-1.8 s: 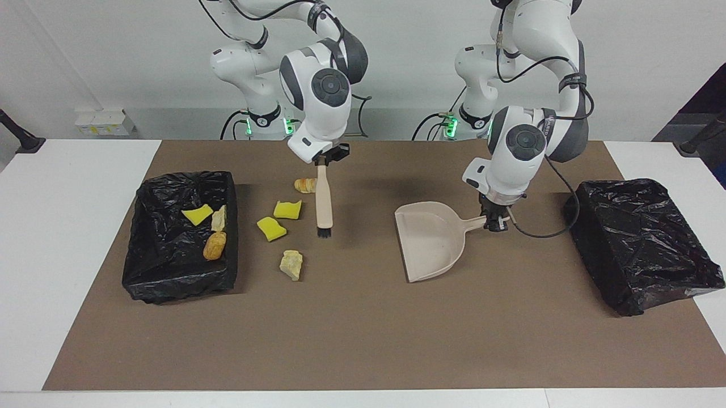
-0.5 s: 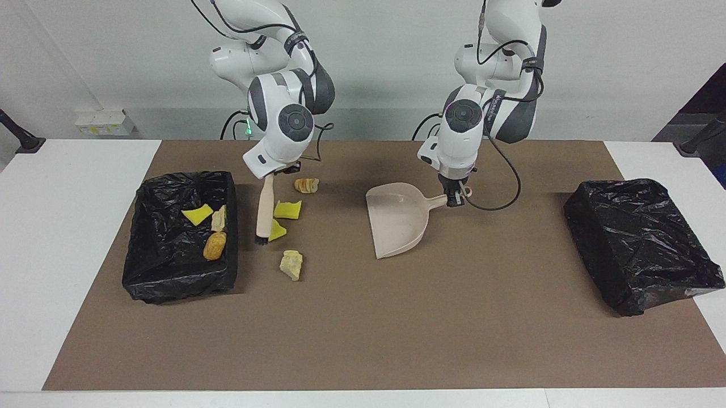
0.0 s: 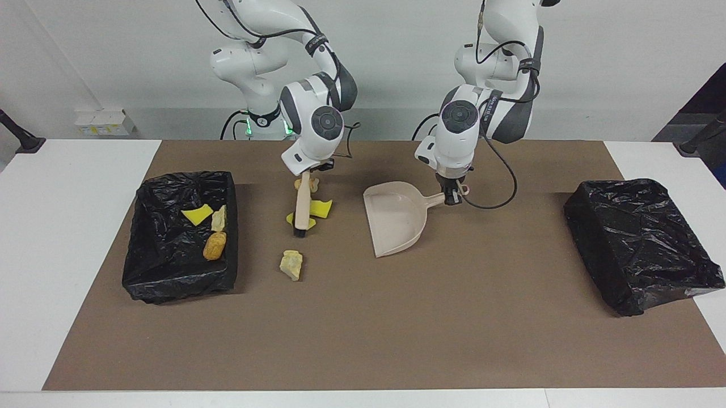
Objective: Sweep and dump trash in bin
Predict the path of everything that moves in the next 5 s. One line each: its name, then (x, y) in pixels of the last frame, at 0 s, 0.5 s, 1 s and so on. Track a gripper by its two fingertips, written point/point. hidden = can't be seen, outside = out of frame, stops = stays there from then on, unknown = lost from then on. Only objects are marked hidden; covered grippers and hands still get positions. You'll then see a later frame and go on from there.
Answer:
beige hand brush: (303, 203) (325, 201) (356, 199) (384, 194) (362, 190) (324, 184) (302, 175) (288, 169) (299, 173) (316, 179) (348, 190)
beige dustpan: (398, 216) (398, 216) (400, 214) (413, 215) (408, 218) (408, 218) (408, 218) (408, 218) stops
yellow sponge piece: (320, 209) (344, 207) (406, 204) (408, 200) (403, 202) stops
yellow sponge piece: (301, 221) (325, 220) (358, 221) (397, 218) (369, 217) (322, 205) (312, 204) (312, 204) (316, 206) (321, 209) (352, 219)
golden croissant piece: (306, 185) (306, 185) (306, 185) (306, 185) (306, 185) (306, 185) (306, 185) (306, 185) (316, 188) (330, 192) (362, 199)
robot's left gripper: (445, 194)/(448, 203) (445, 194)/(449, 203) (458, 197)/(460, 206) (458, 205)/(461, 213) (456, 206)/(459, 215) (456, 205)/(458, 214) (456, 205)/(458, 214) (454, 204)/(457, 213) (452, 203)/(454, 212) (453, 199)/(455, 207) (451, 196)/(454, 204)
robot's right gripper: (302, 169)/(310, 170) (343, 169)/(351, 169) (383, 165)/(391, 165) (380, 156)/(388, 156) (365, 153)/(373, 154) (321, 145)/(329, 147) (301, 136)/(309, 138) (298, 141)/(305, 144) (323, 148)/(329, 151) (340, 160)/(347, 163) (362, 169)/(369, 172)

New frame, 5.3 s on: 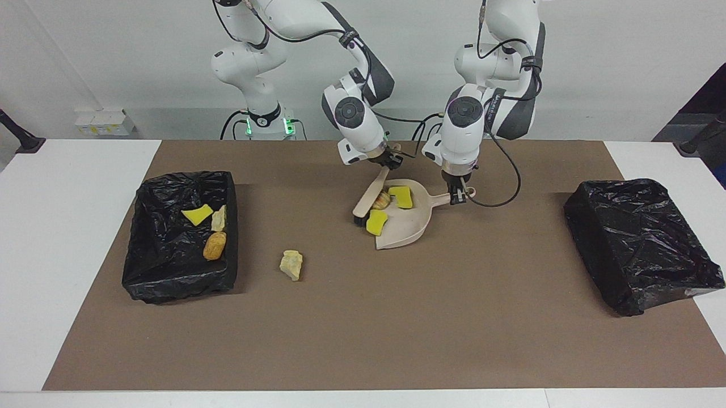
beige hand brush: (372, 193) (403, 196) (388, 194) (323, 215) (286, 238) (291, 244) (328, 233) (362, 217) (378, 202) (382, 196) (378, 194)
yellow sponge piece: (400, 196) (417, 208) (420, 212) (417, 215) stops
yellow sponge piece: (377, 222) (407, 229) (408, 232) (411, 241) stops
golden croissant piece: (381, 201) (406, 211) (403, 216) (401, 223) (397, 224) (397, 224) (394, 224) (398, 221) stops
pale bread chunk: (292, 264) (292, 264) (292, 264) (292, 264) (292, 264) (304, 259) (340, 245) (379, 234) (396, 229) (392, 226) (389, 225)
robot's right gripper: (385, 165)/(391, 168) (412, 162)/(419, 163) (397, 157)/(405, 158) (336, 169)/(345, 171) (271, 202)/(281, 202) (277, 209)/(286, 209) (316, 197)/(325, 196) (354, 186)/(362, 184) (372, 170)/(380, 169) (374, 163)/(383, 162) (374, 153)/(382, 152)

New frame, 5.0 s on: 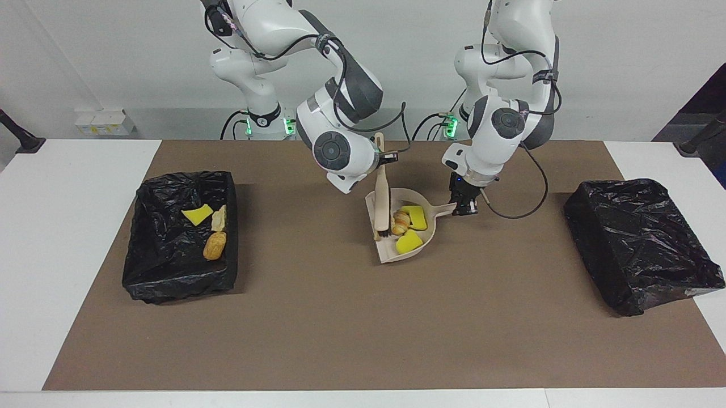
beige hand brush: (382, 195) (338, 185) (318, 196) (332, 197) (380, 188) (408, 173) (407, 173) (405, 173) (401, 171) stops
beige dustpan: (404, 223) (414, 218) (447, 219) (462, 215) (507, 209) (577, 216) (593, 217) (593, 216) (606, 215) (644, 214) (679, 213)
yellow sponge piece: (414, 216) (423, 214) (456, 218) (471, 214) (515, 207) (585, 205) (601, 206) (601, 205) (615, 204) (656, 203) (694, 202)
yellow sponge piece: (408, 241) (416, 238) (451, 242) (468, 241) (516, 235) (595, 238) (612, 240) (613, 239) (625, 238) (662, 238) (694, 238)
golden croissant piece: (400, 222) (408, 219) (442, 220) (458, 218) (502, 212) (574, 217) (590, 219) (590, 217) (602, 217) (638, 217) (672, 218)
pale bread chunk: (388, 226) (394, 219) (428, 219) (445, 216) (488, 211) (559, 220) (575, 223) (576, 222) (585, 223) (601, 232) (616, 239)
robot's left gripper: (450, 206)/(454, 214) (460, 209)/(462, 218) (494, 213)/(498, 223) (535, 204)/(539, 214) (581, 197)/(587, 206) (626, 189)/(634, 198) (644, 187)/(653, 196) (646, 186)/(655, 195) (690, 182)/(701, 191) outside outside
robot's right gripper: (375, 155)/(384, 154) (342, 143)/(352, 143) (322, 158)/(331, 159) (358, 159)/(367, 159) (401, 149)/(409, 149) (401, 144)/(409, 143) (400, 145)/(408, 145) (389, 149)/(417, 148) (367, 157)/(397, 157) (336, 175)/(367, 174) (294, 179)/(329, 181)

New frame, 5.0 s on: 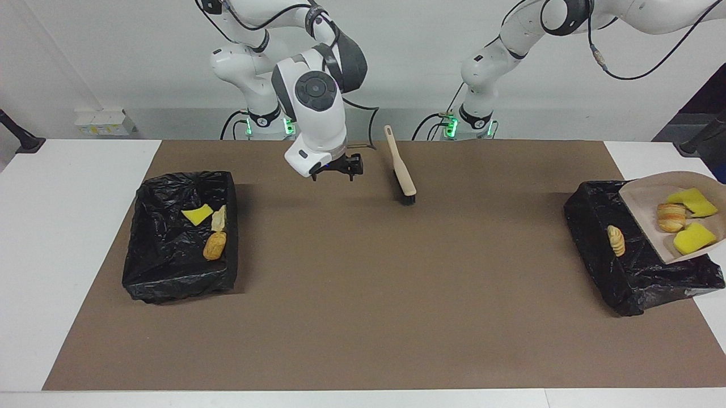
beige dustpan: (678, 213) (700, 207) (722, 198) (722, 191) (690, 196) (634, 214) (582, 229) (488, 251) (440, 261) (414, 276) (413, 275)
yellow sponge piece: (693, 202) (680, 210) (657, 223) stops
yellow sponge piece: (694, 238) (683, 241) (672, 251) (678, 257) stops
golden croissant piece: (672, 218) (656, 222) (635, 228) (635, 228) (635, 228) hidden hidden (635, 228) stops
robot's left gripper: outside outside outside outside outside (693, 183)/(700, 194) (592, 196)/(602, 205) (510, 199)/(520, 205) (440, 209)/(450, 212) (413, 226)/(423, 227) (411, 220)/(441, 223)
robot's right gripper: (299, 178)/(334, 180) (262, 178)/(299, 181) (221, 159)/(260, 161) (190, 148)/(231, 153) (183, 148)/(224, 153) stops

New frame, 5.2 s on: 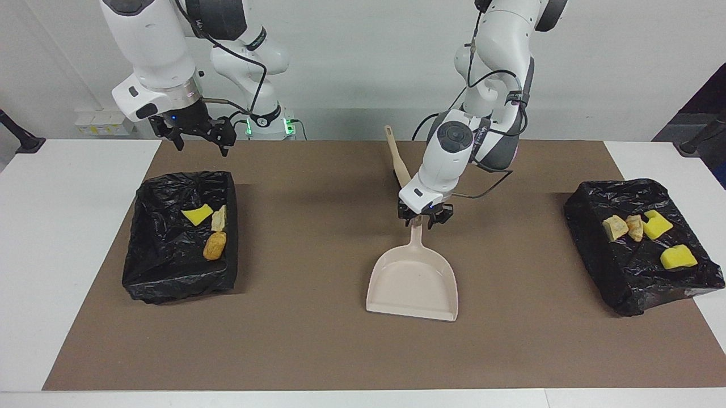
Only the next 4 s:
robot's left gripper: (429, 213)/(462, 216) (477, 195)/(513, 199) (510, 187)/(549, 190) (527, 154)/(568, 157) (534, 145)/(575, 150) stops
robot's right gripper: (183, 148)/(224, 153) (183, 148)/(224, 153) (183, 148)/(224, 153) (183, 148)/(224, 153) (183, 148)/(224, 153) (183, 148)/(224, 153) (183, 148)/(224, 153) (178, 145)/(218, 147) (170, 136)/(211, 136)

